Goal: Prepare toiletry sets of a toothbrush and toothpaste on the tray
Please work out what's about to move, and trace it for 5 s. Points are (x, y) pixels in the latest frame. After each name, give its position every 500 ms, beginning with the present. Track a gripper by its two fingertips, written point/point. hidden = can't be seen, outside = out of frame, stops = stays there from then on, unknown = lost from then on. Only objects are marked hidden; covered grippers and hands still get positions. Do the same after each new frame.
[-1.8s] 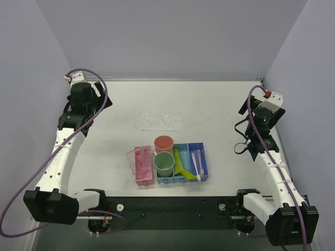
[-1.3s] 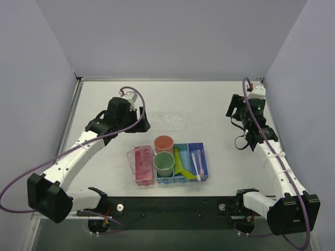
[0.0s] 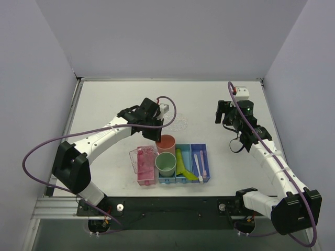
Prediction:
orange cup: (165, 146) (166, 140) (160, 125) (140, 111) (133, 113) (137, 112) stops
robot's left gripper: (159, 141)/(160, 141) (159, 134)/(160, 134) (153, 121)/(154, 121) (126, 106)/(127, 105) (121, 110)/(122, 109) (127, 110)/(128, 110) (129, 109)/(130, 108) (129, 110)/(131, 109) (128, 109)/(130, 109) stops
robot's right gripper: (218, 113)/(232, 113) (218, 113)/(231, 113) (218, 113)/(232, 113) (222, 108)/(237, 109) (222, 105)/(236, 106) (221, 102)/(235, 103) stops

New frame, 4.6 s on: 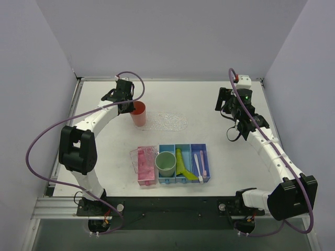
robot's left gripper: (128, 110)/(130, 110) (126, 111)/(132, 110) (123, 111)/(136, 109) (119, 109)/(134, 107) (121, 129)/(136, 126) (122, 152)/(136, 147) (126, 155)/(139, 150) (126, 157)/(139, 153) (129, 160)/(140, 156) (132, 161)/(139, 158) (137, 162)/(140, 161)
robot's right gripper: (220, 101)/(234, 102) (219, 101)/(234, 102) (219, 101)/(234, 102) (218, 101)/(233, 102) (216, 101)/(230, 103) (214, 102)/(228, 104) (214, 102)/(227, 105) (213, 103)/(226, 105) (213, 103)/(226, 105) stops

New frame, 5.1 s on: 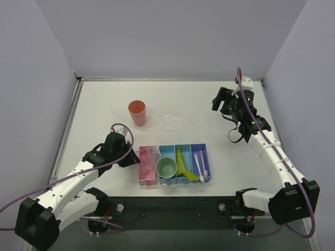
clear plastic toothbrush holder: (149, 159) (148, 158) (148, 158) (149, 159) (148, 158) (144, 156) (143, 139) (147, 115) (152, 109) (155, 108) (158, 107)
robot's left gripper: (138, 162)/(140, 161) (138, 159)/(139, 159) (138, 160)/(139, 159) (136, 161)/(141, 159) (137, 159)/(138, 159) (134, 158)/(134, 158) (129, 144)/(129, 143) (134, 114)/(135, 114) (143, 110)/(143, 110) (148, 108)/(148, 108) (152, 108)/(152, 108)
robot's right gripper: (215, 101)/(228, 103) (215, 101)/(228, 103) (215, 102)/(228, 104) (215, 102)/(229, 104) (215, 102)/(229, 104) (215, 102)/(229, 104) (215, 100)/(229, 102) (187, 95)/(201, 92) (156, 113)/(167, 105) (160, 108)/(171, 102) (168, 103)/(170, 102)

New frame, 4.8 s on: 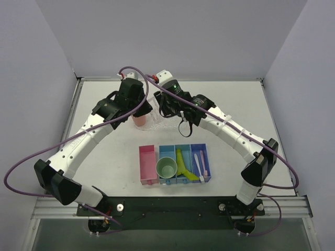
clear plastic toothbrush holder: (158, 108) (160, 107) (168, 103) (169, 96) (169, 92) (168, 92) (166, 97) (165, 103) stops
robot's left gripper: (151, 108)/(151, 108) (154, 108)/(159, 106) (148, 109)/(162, 105) (146, 99)/(155, 95) (154, 93)/(158, 89) (157, 89)/(158, 87) (158, 90)/(158, 90) (158, 96)/(158, 96) stops
robot's right gripper: (164, 106)/(170, 102) (171, 102)/(171, 102) (177, 100)/(177, 100) (178, 94)/(178, 94) (173, 90)/(173, 90) (171, 94)/(171, 94) (170, 96)/(174, 96) (187, 92)/(193, 93) (166, 98)/(170, 98) (166, 102)/(169, 103) (164, 104)/(167, 105)

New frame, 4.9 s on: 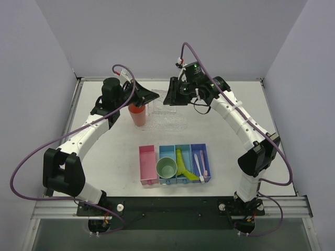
clear plastic toothbrush holder: (163, 102) (163, 101) (163, 100) (164, 100) (167, 102) (169, 107) (166, 113) (164, 115) (162, 116) stops
robot's left gripper: (158, 95)/(158, 95) (158, 94)/(158, 94) (159, 92)/(159, 92) (157, 94)/(159, 91) (152, 96)/(160, 91) (120, 99)/(131, 94) (108, 113)/(122, 108) (103, 115)/(120, 111) stops
robot's right gripper: (164, 103)/(168, 104) (161, 104)/(165, 104) (160, 105)/(163, 105) (162, 104)/(163, 104) (164, 105)/(166, 105) (168, 109)/(169, 110) (163, 119)/(165, 119) (159, 116)/(161, 117) (160, 117)/(161, 118) (157, 120)/(159, 120) (157, 119)/(159, 120)

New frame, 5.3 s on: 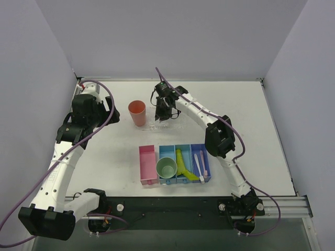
robot's left gripper: (102, 117)/(119, 113) (101, 117)/(119, 113) (101, 117)/(119, 113) (101, 117)/(119, 113) (101, 118)/(119, 114) (102, 118)/(119, 114) (101, 118)/(118, 114) (105, 116)/(121, 113) (115, 111)/(131, 109) stops
robot's right gripper: (156, 120)/(158, 120) (155, 120)/(157, 120) (154, 120)/(156, 120) (153, 119)/(157, 120) (153, 117)/(158, 118) (153, 115)/(159, 116) (159, 103)/(165, 105) (177, 117)/(184, 116) (169, 139)/(174, 136) (170, 149)/(174, 146) (170, 161)/(173, 158)

